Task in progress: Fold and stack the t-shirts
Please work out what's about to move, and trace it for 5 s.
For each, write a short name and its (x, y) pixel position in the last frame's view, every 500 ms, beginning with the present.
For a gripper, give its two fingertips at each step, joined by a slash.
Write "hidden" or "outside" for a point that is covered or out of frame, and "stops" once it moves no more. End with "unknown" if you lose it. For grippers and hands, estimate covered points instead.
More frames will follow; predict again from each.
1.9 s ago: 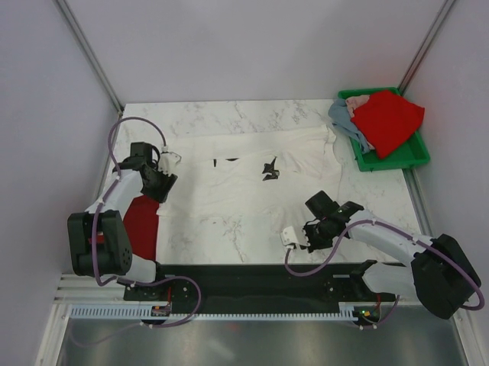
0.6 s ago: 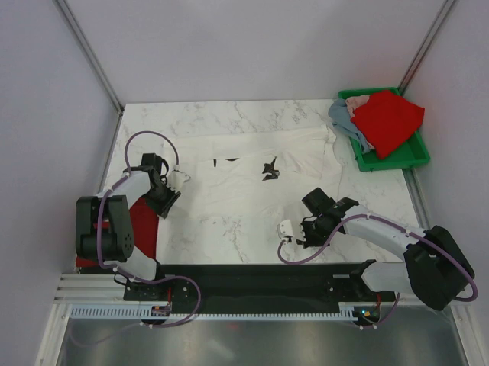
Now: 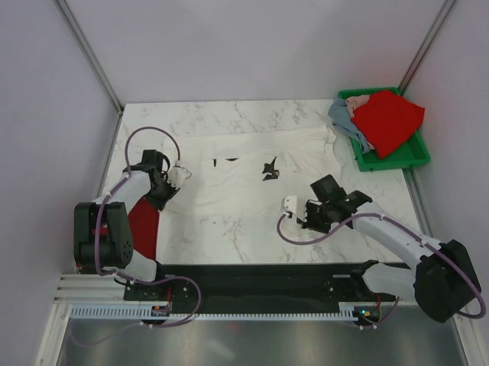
white t-shirt: (254, 174) (252, 171) (253, 162) (254, 158) stops
robot's left gripper: (162, 210)/(162, 210) (162, 196)/(162, 196) (162, 178)/(162, 178) (165, 170)/(165, 170) (164, 161)/(166, 163) (157, 152)/(168, 159) (163, 177)/(172, 182) (163, 181)/(171, 186) (155, 170)/(168, 178) (159, 179)/(165, 189) (164, 181)/(168, 187)
robot's right gripper: (309, 228)/(309, 228) (317, 181)/(317, 181) (323, 150)/(323, 150) (315, 132)/(315, 132) (306, 119)/(308, 116) (300, 130)/(306, 125) (294, 151)/(300, 146) (287, 149)/(292, 144) (272, 114)/(279, 109) (284, 113)/(292, 108) (286, 122)/(294, 117)

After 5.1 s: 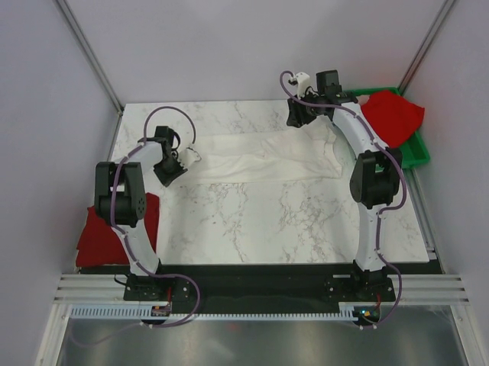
white t-shirt: (254, 156) (255, 161) (257, 170) (252, 178) (248, 182) (245, 184) (243, 184) (241, 183) (241, 183) (249, 184) (253, 183)
robot's left gripper: (165, 182)/(168, 186) (171, 189)/(171, 189) (173, 214)/(173, 214) (201, 243)/(201, 250) (213, 234)/(213, 240) (211, 240)/(212, 245) (228, 244)/(228, 249) (250, 228)/(250, 235) (234, 242)/(234, 247) (253, 244)/(253, 249) (253, 233)/(254, 243)
robot's right gripper: (287, 124)/(295, 119) (304, 146)/(311, 141) (306, 152)/(313, 147) (286, 136)/(292, 130) (295, 125)/(303, 119) (294, 154)/(300, 149) (284, 142)/(291, 137) (278, 138)/(285, 133) (286, 136)/(293, 132) (283, 138)/(289, 133) (288, 137)/(297, 133)

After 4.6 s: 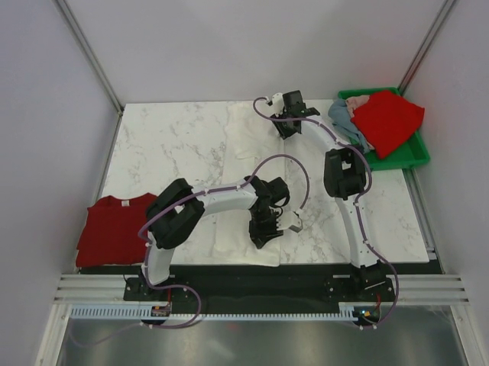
white t-shirt: (251, 184) (254, 183) (254, 183) (254, 183) (254, 183) (254, 183) (255, 181) (257, 162) (258, 155) (258, 151) (258, 150)
robot's left gripper: (260, 244)/(259, 248) (248, 221)/(250, 233) (209, 224)/(224, 226) (209, 246)/(225, 243) (214, 248)/(222, 246) (218, 249)/(222, 248) (223, 248)/(223, 248) (225, 207)/(225, 207) (228, 172)/(228, 172) (229, 166)/(229, 166) (210, 172)/(225, 171)
robot's right gripper: (281, 135)/(288, 131) (296, 140)/(308, 136) (291, 210)/(302, 212) (282, 248)/(293, 252) (279, 252)/(287, 256) (279, 252)/(284, 254) (282, 251)/(282, 251) (288, 198)/(288, 198) (290, 170)/(290, 170) (288, 163)/(288, 163) (291, 157)/(300, 161)

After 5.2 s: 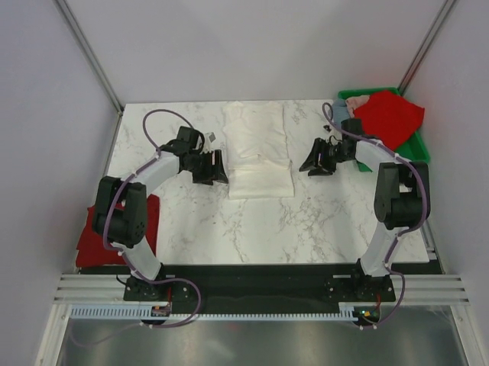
white t-shirt: (258, 150) (258, 150) (258, 150) (258, 151) (259, 155) (260, 155) (261, 152) (261, 149) (264, 138) stops
robot's left gripper: (212, 183)/(227, 182) (223, 198)/(233, 195) (227, 199)/(233, 197) (230, 199)/(230, 199) (226, 189)/(226, 189) (225, 186)/(225, 186) (226, 178)/(226, 178) (230, 147)/(230, 147) (230, 121)/(232, 121) (214, 126)/(230, 127) (222, 150)/(235, 147)
robot's right gripper: (299, 170)/(308, 175) (293, 189)/(299, 195) (288, 190)/(293, 196) (288, 193)/(288, 193) (292, 192)/(292, 192) (293, 191)/(293, 191) (293, 182)/(293, 182) (290, 143)/(290, 143) (283, 113)/(283, 114) (274, 112)/(279, 114) (279, 131)/(286, 134)

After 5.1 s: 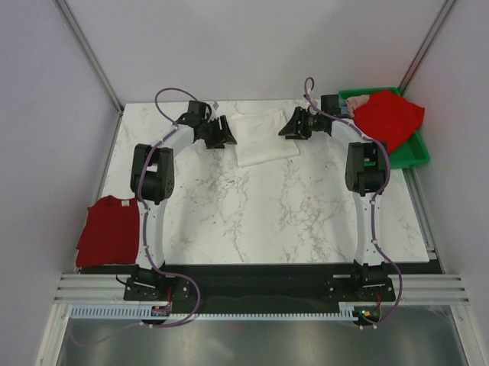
white t-shirt: (264, 139) (264, 139) (251, 161) (222, 202) (180, 220) (149, 226) (136, 224) (127, 226) (122, 227) (119, 227) (115, 230)
robot's left gripper: (224, 148)/(236, 144) (239, 141)/(243, 139) (245, 152)/(245, 152) (207, 187)/(207, 187) (161, 202)/(161, 202) (137, 211)/(137, 211) (122, 206)/(122, 206) (107, 213)/(108, 213) (103, 205)/(103, 205) (101, 206)/(102, 206) (88, 204)/(101, 208)
robot's right gripper: (279, 134)/(286, 137) (280, 138)/(287, 141) (285, 136)/(292, 139) (311, 123)/(319, 126) (309, 126)/(317, 128) (308, 127)/(315, 131) (307, 126)/(313, 129) (302, 126)/(308, 129) (300, 126)/(307, 129) stops

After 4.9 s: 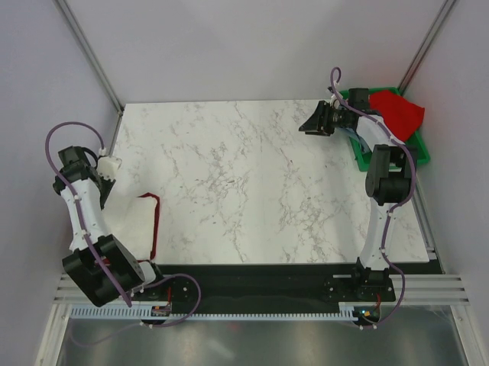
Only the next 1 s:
robot's left gripper: (90, 206)/(100, 209) (128, 117)/(155, 130) (165, 118)/(189, 124)
robot's right gripper: (299, 129)/(305, 133) (298, 129)/(313, 131) (294, 123)/(316, 119)

